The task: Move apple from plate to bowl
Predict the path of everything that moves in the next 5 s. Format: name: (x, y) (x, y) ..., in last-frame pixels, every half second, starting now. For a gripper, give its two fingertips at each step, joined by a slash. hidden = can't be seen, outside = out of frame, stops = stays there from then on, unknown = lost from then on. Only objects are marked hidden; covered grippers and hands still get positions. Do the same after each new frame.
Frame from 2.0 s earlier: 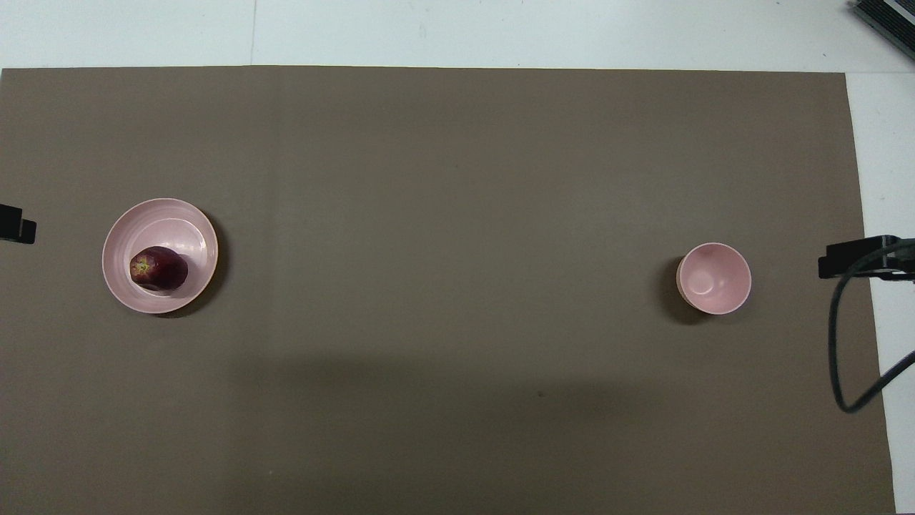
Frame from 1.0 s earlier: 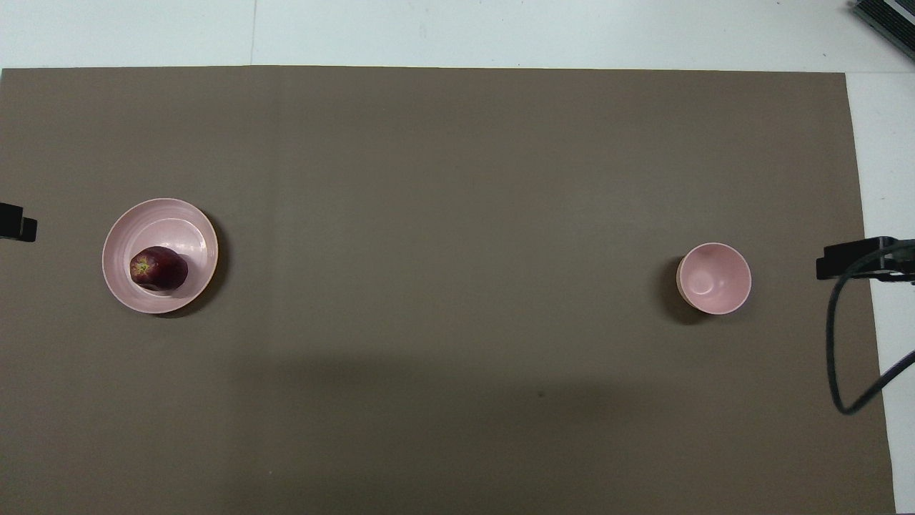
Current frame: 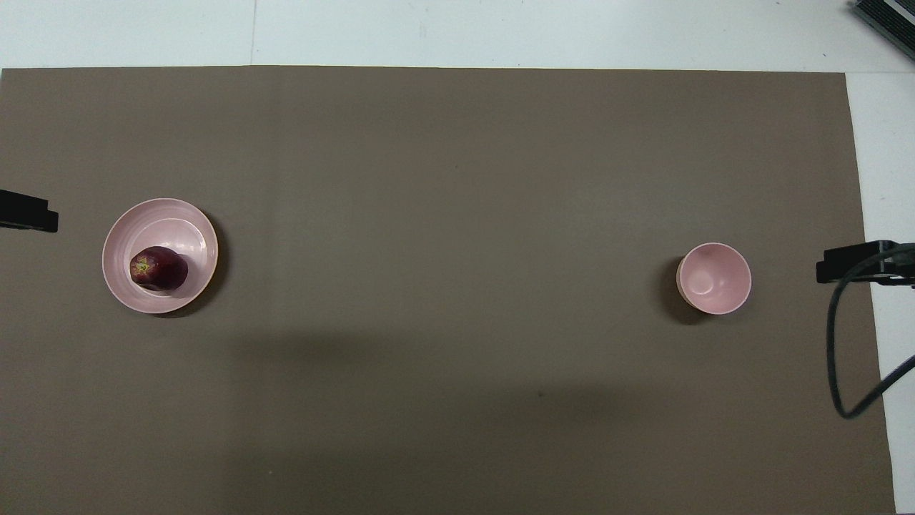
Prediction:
dark red apple: (159, 267) (159, 267) (159, 267) (159, 267) (158, 267) (157, 263) (183, 244) (252, 225) (318, 226) (375, 234) (412, 232)
robot's left gripper: (78, 225)/(1, 225) (135, 244)/(72, 241) (168, 258)/(114, 255) (179, 266)/(130, 262) (176, 266)/(140, 263) (164, 262)/(128, 260) (192, 237)/(161, 238) (254, 212)/(233, 219) (323, 220)/(302, 225) (382, 225)/(358, 230) (428, 223)/(400, 229)
robot's right gripper: outside/(833, 273) outside/(833, 275) outside/(829, 276) outside/(831, 276) outside/(831, 276) outside/(832, 277) outside/(833, 278) outside/(833, 278) (862, 264)/(784, 262) (662, 245)/(619, 203) (537, 243)/(523, 175)

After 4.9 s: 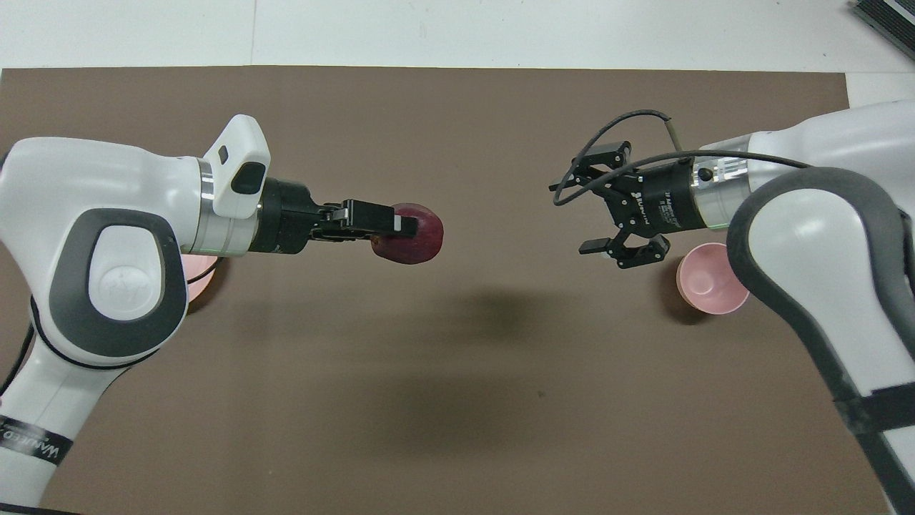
dark red apple: (407, 233) (435, 223) (441, 220) (446, 218) (451, 215) (473, 218) (627, 247) (716, 267) (722, 276) (718, 279) (713, 280)
robot's left gripper: (424, 224)/(396, 229) (441, 214)/(411, 221) (451, 212)/(421, 220) (457, 205)/(426, 215) (463, 201)/(419, 213) (449, 212)/(396, 214) (362, 212)/(306, 203) (293, 203)/(233, 192) (220, 201)/(146, 190) (146, 205)/(64, 199) (126, 219)/(43, 216)
robot's right gripper: (546, 245)/(529, 178) (488, 246)/(481, 176) (463, 247)/(458, 177) (454, 242)/(450, 187) (460, 239)/(456, 189) (519, 242)/(509, 196) (675, 259)/(647, 234) (752, 253)/(713, 257) (751, 262)/(713, 270) (744, 267)/(708, 274) (754, 251)/(700, 258)

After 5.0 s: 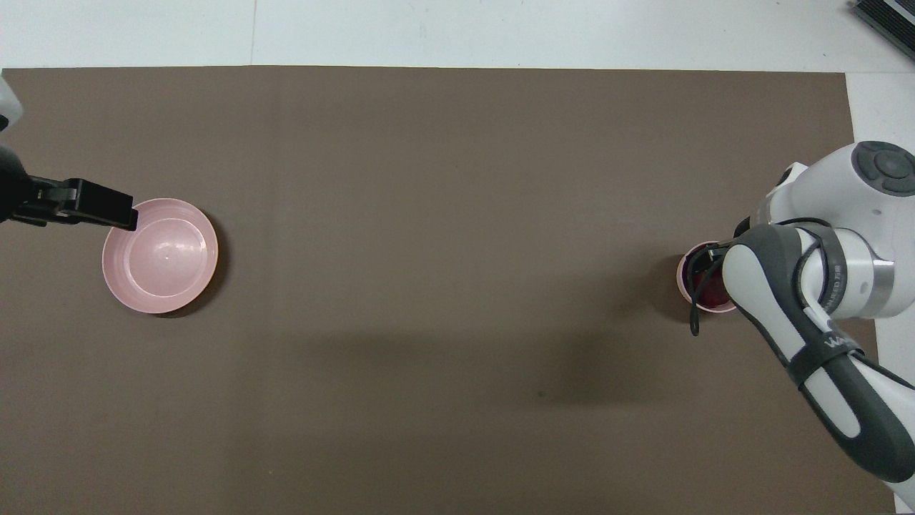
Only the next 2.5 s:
robot's left gripper: (126, 219)/(43, 216) (124, 219)/(41, 217) (93, 226)/(10, 222) (80, 229)/outside (70, 228)/outside (68, 228)/outside
robot's right gripper: (754, 251)/(700, 258) (809, 243)/(736, 238) outside/(836, 266) outside/(829, 269) stops

